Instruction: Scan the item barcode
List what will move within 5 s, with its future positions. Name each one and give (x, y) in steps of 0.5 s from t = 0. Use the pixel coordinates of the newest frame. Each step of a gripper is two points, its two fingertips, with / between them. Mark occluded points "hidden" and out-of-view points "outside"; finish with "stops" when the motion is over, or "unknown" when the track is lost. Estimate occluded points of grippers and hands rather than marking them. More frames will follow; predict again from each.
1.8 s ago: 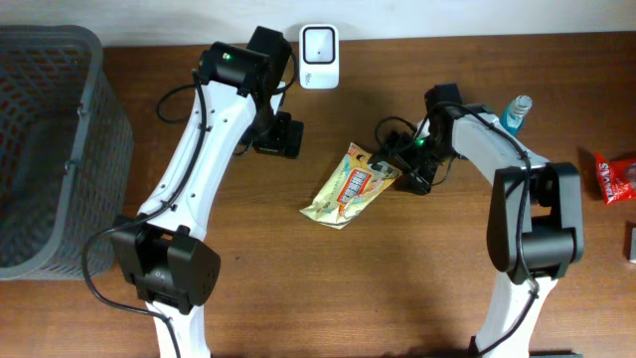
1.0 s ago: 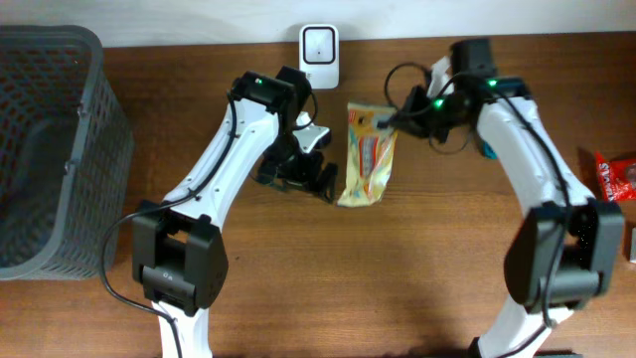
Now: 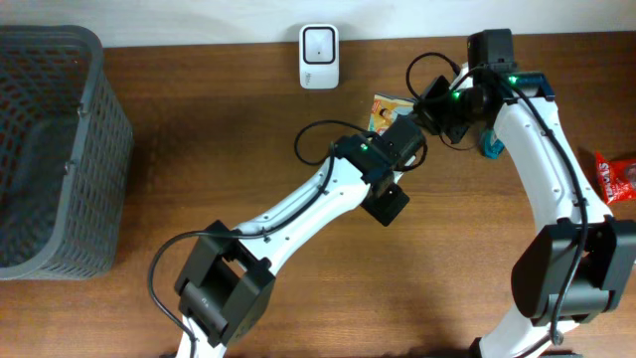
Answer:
yellow snack bag: (386, 145) (379, 150) (378, 148) (379, 155) (382, 166) (386, 177) (359, 181) (337, 182) (335, 184) stops
robot's left gripper: (349, 176)/(385, 207) (359, 162)/(392, 186) (368, 179)/(384, 191) (371, 176)/(371, 176) (347, 163)/(347, 163) (383, 179)/(383, 179) (348, 200)/(348, 200) (275, 166)/(319, 174) (210, 151)/(258, 145) (199, 157)/(247, 150) (201, 154)/(249, 147)
robot's right gripper: (411, 117)/(411, 117) (402, 121)/(402, 121) (399, 120)/(400, 120) (394, 120)/(394, 120) (416, 134)/(429, 145) (444, 135)/(455, 145) (451, 138)/(461, 147) (407, 129)/(420, 136) (347, 161)/(347, 161) (349, 182)/(349, 182) (335, 175)/(335, 175)

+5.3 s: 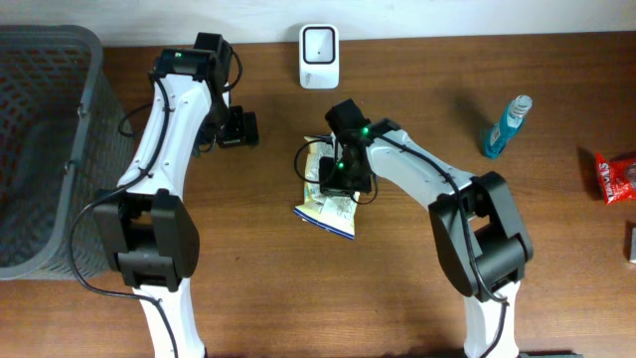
yellow snack bag: (330, 189) (333, 192) (337, 192) (352, 185) (354, 182) (352, 183) (357, 188) stops
robot's left gripper: (201, 154)/(248, 147) (200, 156)/(248, 149) (200, 156)/(248, 149) (259, 163)/(289, 162) (322, 178)/(322, 178) (321, 188)/(321, 188) (265, 146)/(265, 146) (341, 192)/(341, 192) (278, 182)/(278, 182) (311, 155)/(311, 155) (308, 189)/(308, 189)
robot's right gripper: (328, 195)/(328, 195) (328, 135)/(328, 135) (337, 158)/(337, 158) (394, 180)/(395, 180) (422, 147)/(422, 147) (370, 160)/(370, 160) (386, 187)/(386, 187) (391, 170)/(391, 170) (398, 179)/(398, 179) (390, 154)/(390, 154) (393, 183)/(393, 183)

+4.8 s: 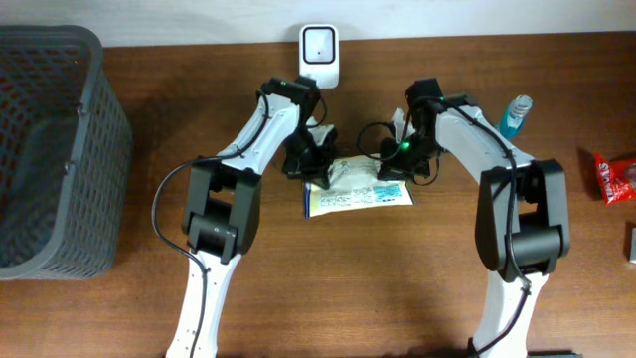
yellow snack bag: (358, 186) (365, 185) (372, 184) (373, 185) (336, 167) (304, 154) (300, 151) (300, 148) (320, 140) (433, 150) (414, 166)
robot's left gripper: (329, 186)/(329, 186) (266, 163)/(266, 163) (304, 174)/(340, 169) (325, 171)/(333, 170) (304, 162)/(304, 162) (228, 130)/(269, 123) (192, 135)/(236, 122) (173, 142)/(217, 128) stops
robot's right gripper: (381, 178)/(381, 178) (420, 163)/(427, 164) (406, 148)/(433, 150) (403, 176)/(421, 178) (393, 175)/(396, 175) (382, 163)/(408, 168) (340, 138)/(376, 140) (329, 148)/(352, 150) (365, 143)/(365, 143) (459, 96)/(459, 96) (350, 134)/(368, 129)

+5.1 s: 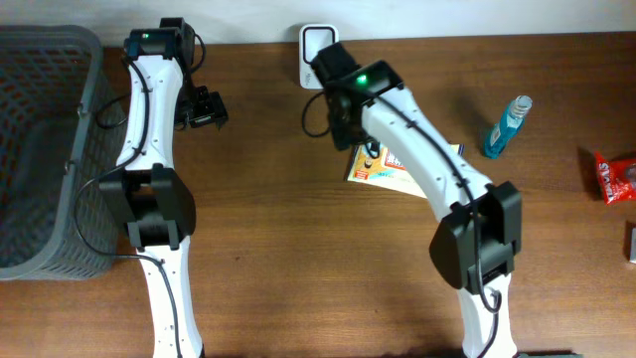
yellow snack bag: (403, 169) (408, 169) (405, 158) (362, 92) (315, 25) (333, 33) (453, 9) (519, 73) (572, 160) (614, 229) (614, 229)
robot's right gripper: (348, 137)/(372, 131) (395, 169)/(420, 146) (408, 158)/(411, 156) (352, 63)/(352, 63) (324, 12)/(324, 12) (315, 24)/(315, 24) outside outside outside (592, 89)/(614, 119) (494, 79)/(535, 89)

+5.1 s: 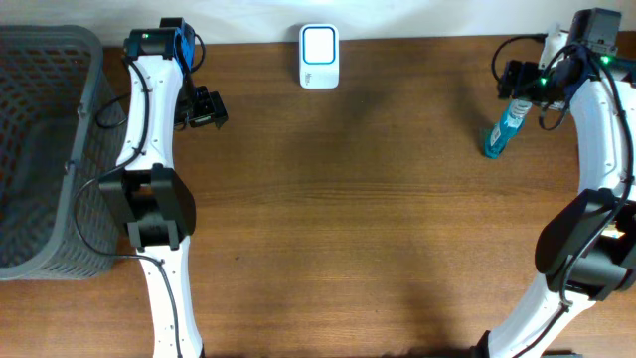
blue mouthwash bottle: (506, 127) (506, 127) (468, 123) (370, 123) (359, 157) (361, 181) (361, 181) (361, 181) (360, 182) (353, 181) (332, 174)
robot's right gripper: (500, 85)/(543, 93) (507, 100)/(525, 104) (473, 94)/(484, 97) (365, 87)/(376, 87) (377, 115)/(393, 114) (387, 121)/(405, 119) (336, 166)/(380, 170) (326, 156)/(366, 172) (338, 171)/(372, 192) (346, 184)/(372, 199) (315, 175)/(342, 182)

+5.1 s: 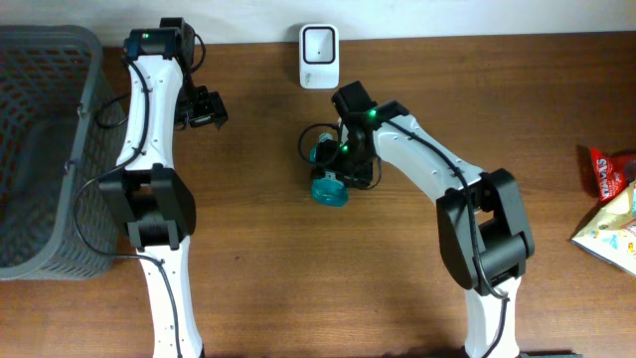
blue mouthwash bottle: (328, 172) (352, 177) (355, 175) (355, 175) (355, 175) (355, 175) (355, 175) (355, 175) (359, 177) (380, 181) (370, 150)
robot's left gripper: (172, 142)/(217, 128) (172, 142)/(217, 128) (172, 142)/(217, 128) (174, 140)/(218, 126) (276, 153)/(317, 157) (342, 130)/(372, 156) (373, 143)/(402, 171) (374, 139)/(392, 157) (377, 148)/(393, 164) (381, 160)/(390, 167) (374, 119)/(383, 121)
robot's right gripper: (314, 176)/(341, 183) (343, 169)/(373, 190) (376, 151)/(411, 172) (478, 123)/(519, 151) (490, 124)/(530, 153) stops

